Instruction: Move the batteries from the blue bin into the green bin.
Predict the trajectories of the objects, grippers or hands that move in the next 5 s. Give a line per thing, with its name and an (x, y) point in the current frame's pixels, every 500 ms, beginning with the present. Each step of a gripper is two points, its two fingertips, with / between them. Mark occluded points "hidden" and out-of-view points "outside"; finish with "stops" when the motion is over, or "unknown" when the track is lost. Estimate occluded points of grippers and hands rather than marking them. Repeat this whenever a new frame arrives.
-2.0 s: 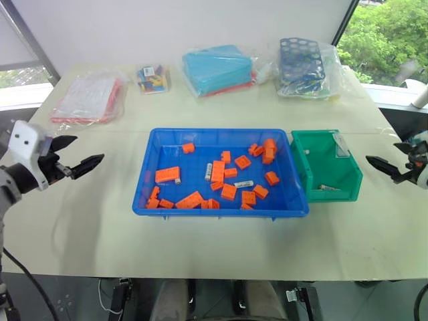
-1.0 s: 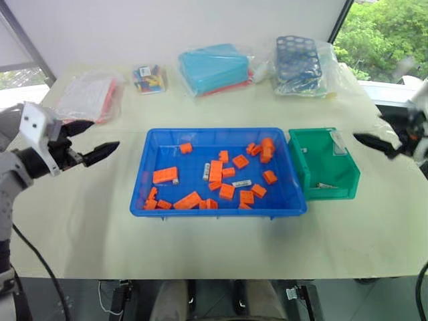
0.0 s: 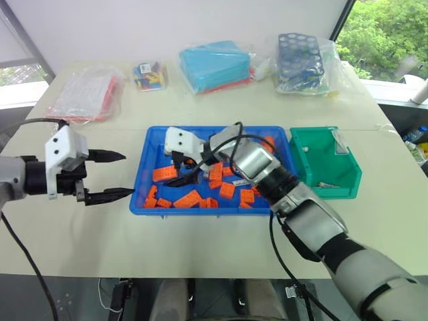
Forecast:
white battery: (175, 175) (173, 175) (169, 177) (175, 175) hidden (194, 167) (196, 167) (191, 167) (219, 153) (272, 131) hidden
small orange brick: (229, 171) hidden hidden hidden hidden (223, 171) (224, 171) (224, 171) hidden (239, 171) hidden
left gripper: (126, 158)/(135, 191) (123, 154)/(134, 188) (126, 152)/(137, 184) (127, 150)/(138, 183) (126, 150)/(138, 183) (134, 153)/(145, 185) (142, 148)/(151, 180) (143, 150)/(152, 181) (149, 150)/(158, 181) (158, 149)/(168, 179) (160, 147)/(172, 177)
right gripper: (171, 160)/(163, 184) (163, 167)/(158, 181) (160, 170)/(157, 173) (163, 172)/(160, 176) (165, 173)/(161, 177) (212, 159)/(205, 172) (201, 148)/(193, 165) (194, 160)/(189, 170) (224, 152)/(220, 157) (264, 136)/(257, 143) (233, 146)/(223, 159)

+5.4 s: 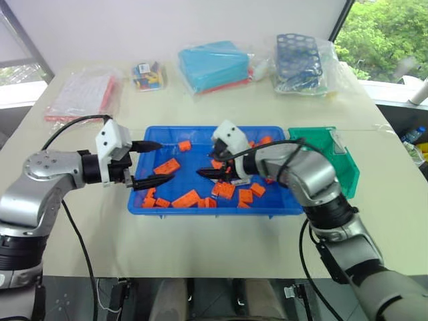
white battery: (209, 176) (221, 158) (234, 136) (302, 153) (318, 171) hidden hidden hidden hidden hidden hidden
white battery: (241, 181) (242, 182) (243, 182) (241, 182) (237, 180) (232, 177) (229, 174) stops
long orange brick: (220, 169) (225, 170) (229, 172) (227, 172) (223, 170) (220, 165) (217, 162) stops
small orange brick: hidden hidden (241, 169) (239, 169) (237, 169) (236, 168) (236, 168) (236, 167) stops
left gripper: (163, 146)/(175, 176) (165, 146)/(176, 177) (167, 146)/(177, 179) (181, 149)/(187, 182) (188, 148)/(192, 182) (186, 149)/(191, 183) (185, 150)/(191, 184) (186, 149)/(191, 183) (187, 147)/(192, 181) stops
right gripper: (209, 154)/(197, 172) (219, 148)/(211, 160) (237, 134)/(232, 138) (303, 122)/(285, 132) (293, 126)/(274, 142) (264, 151)/(254, 161) (245, 167)/(242, 172) (239, 167)/(234, 175) (233, 167)/(226, 178) (228, 167)/(221, 178) (227, 168)/(220, 180)

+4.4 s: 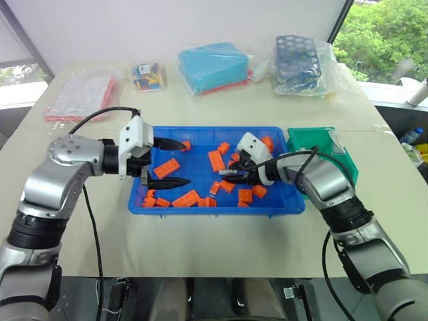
white battery: (228, 172) (228, 171) (228, 171) (228, 171) (228, 171) (228, 171) (228, 171) (228, 171) (225, 171) (266, 156) (312, 156)
small orange brick: (235, 165) (234, 164) (234, 163) (233, 162) hidden hidden hidden hidden (236, 154) (237, 154) (240, 155)
square orange brick: (239, 158) hidden hidden hidden hidden (237, 155) (237, 155) (237, 154) (239, 150) (242, 147) (244, 148)
square orange brick: (227, 185) (227, 188) (226, 191) (225, 194) stops
left gripper: (187, 146)/(191, 181) (186, 145)/(191, 179) (185, 144)/(191, 178) (185, 143)/(191, 177) (184, 143)/(191, 177) (183, 144)/(191, 177) (183, 144)/(191, 177) (185, 141)/(192, 175) (186, 141)/(192, 175) (189, 141)/(195, 175) (191, 139)/(195, 173)
right gripper: (229, 167)/(221, 178) (227, 168)/(220, 180) (225, 169)/(219, 182) (224, 171)/(218, 184) (226, 165)/(218, 182) (229, 160)/(218, 181) (231, 162)/(221, 182) (232, 164)/(223, 182) (230, 167)/(224, 178) (273, 157)/(268, 163) (327, 138)/(316, 149)

